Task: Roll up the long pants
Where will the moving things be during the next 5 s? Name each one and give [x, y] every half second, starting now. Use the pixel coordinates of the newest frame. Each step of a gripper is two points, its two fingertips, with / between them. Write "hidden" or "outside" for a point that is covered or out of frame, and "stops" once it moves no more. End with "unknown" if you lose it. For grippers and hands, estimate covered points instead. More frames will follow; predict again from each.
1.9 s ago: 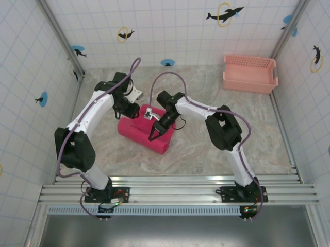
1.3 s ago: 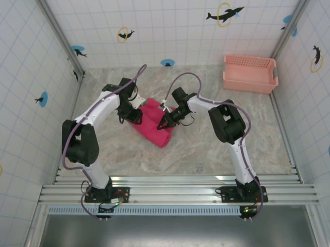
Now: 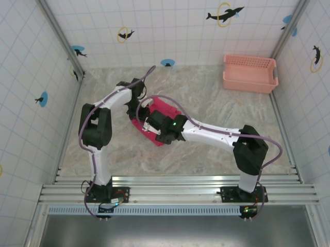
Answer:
pink long pants: [155, 120] [155, 120] [153, 121] [152, 123] [151, 124] [152, 126] stops
robot's left gripper: [141, 121]/[148, 123] [140, 122]/[147, 124] [140, 123]/[147, 125] [139, 123]/[146, 126] [129, 115]/[139, 118] [126, 120]/[136, 124] [135, 120]/[144, 125] [140, 122]/[149, 127] stops
robot's right gripper: [161, 136]/[165, 125] [150, 158]/[151, 143] [148, 146]/[150, 133] [154, 131]/[155, 127] [154, 137]/[155, 134] [149, 134]/[150, 134] [154, 129]/[155, 130] [155, 127]/[156, 128] [164, 122]/[172, 123] [162, 147]/[169, 129] [154, 157]/[157, 138]

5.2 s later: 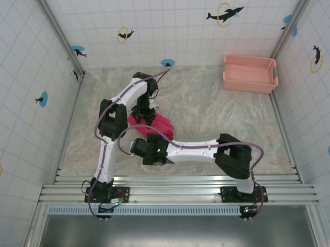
pink long pants: [152, 127] [152, 123] [153, 113] [152, 110] [151, 109] [151, 109] [152, 109] [153, 110] [153, 110] [153, 110] [160, 105]
robot's left gripper: [139, 124]/[148, 128] [138, 123]/[147, 128] [138, 120]/[147, 125] [137, 116]/[147, 121] [137, 96]/[148, 101] [142, 100]/[152, 105] [145, 101]/[155, 105] stops
robot's right gripper: [149, 155]/[153, 136] [151, 143]/[155, 127] [157, 128]/[158, 123] [159, 132]/[159, 131] [163, 136]/[164, 132] [156, 134]/[160, 115] [151, 134]/[155, 116] [164, 135]/[168, 118] [160, 142]/[159, 126] [156, 122]/[159, 108] [159, 117]/[160, 111]

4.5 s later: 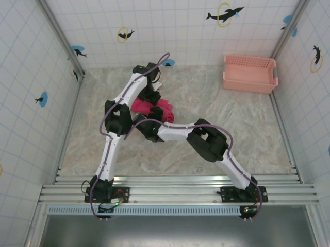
pink long pants: [153, 110] [160, 105] [167, 100] [182, 87] [222, 67] [246, 60] [242, 60] stops
robot's left gripper: [146, 102]/[156, 107] [145, 102]/[155, 107] [126, 89]/[141, 90] [113, 82]/[130, 81] [124, 105]/[138, 102] [132, 106]/[146, 105] [132, 105]/[146, 104] [133, 107]/[147, 106] [129, 109]/[143, 107] [119, 107]/[134, 110] [117, 113]/[132, 118]
robot's right gripper: [156, 122]/[159, 107] [159, 117]/[160, 111] [162, 112]/[166, 109] [180, 98]/[185, 97] [229, 69]/[235, 71] [241, 65]/[247, 67] [239, 67]/[245, 69] [233, 59]/[247, 67] [251, 51]/[267, 60] [265, 74]/[286, 83] [225, 121]/[243, 119]

